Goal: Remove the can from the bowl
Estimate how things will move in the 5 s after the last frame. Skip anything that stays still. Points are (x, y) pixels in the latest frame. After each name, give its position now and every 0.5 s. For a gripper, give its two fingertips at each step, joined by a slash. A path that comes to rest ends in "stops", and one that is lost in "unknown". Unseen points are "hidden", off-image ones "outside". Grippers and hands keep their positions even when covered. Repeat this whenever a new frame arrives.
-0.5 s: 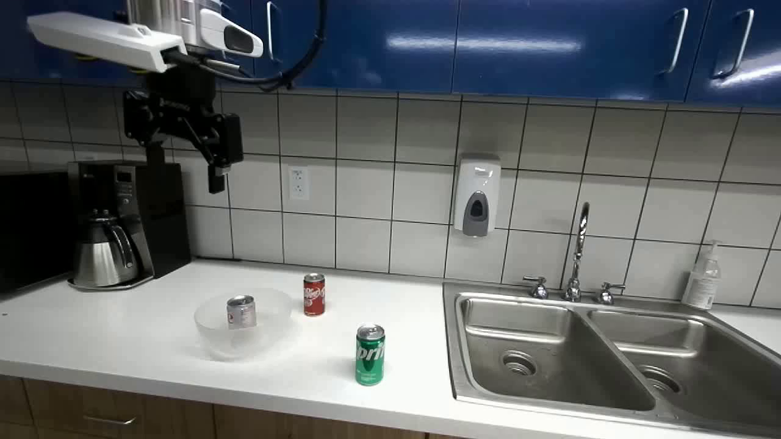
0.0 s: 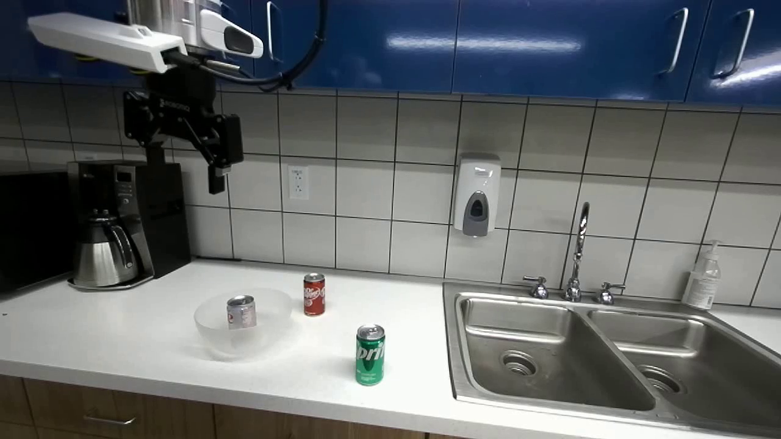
gripper: (215, 192)/(160, 176) (204, 216)/(144, 202) (187, 243)/(126, 234) (206, 273)/(151, 268) (231, 294)/(184, 290) (255, 300)/(214, 295) (259, 299)/(223, 294) (256, 303)/(223, 299) (259, 303)/(227, 301) stops

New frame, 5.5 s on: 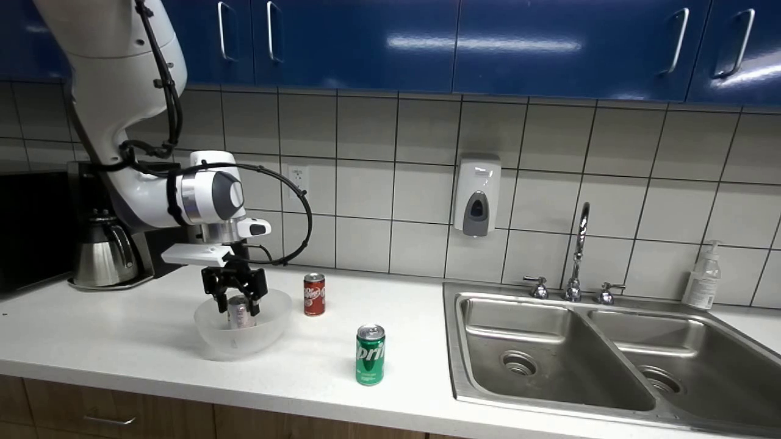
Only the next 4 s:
silver soda can: (243, 320) (245, 301) (248, 282) (259, 270) (302, 289) (324, 318) (331, 328) stops
gripper: (254, 314)/(224, 311) (248, 314)/(226, 311) (236, 275)/(215, 272) (269, 264)/(248, 261) (311, 284)/(290, 281) (333, 313)/(312, 310) (340, 322)/(319, 318) (339, 325)/(319, 319) (344, 315)/(314, 308)

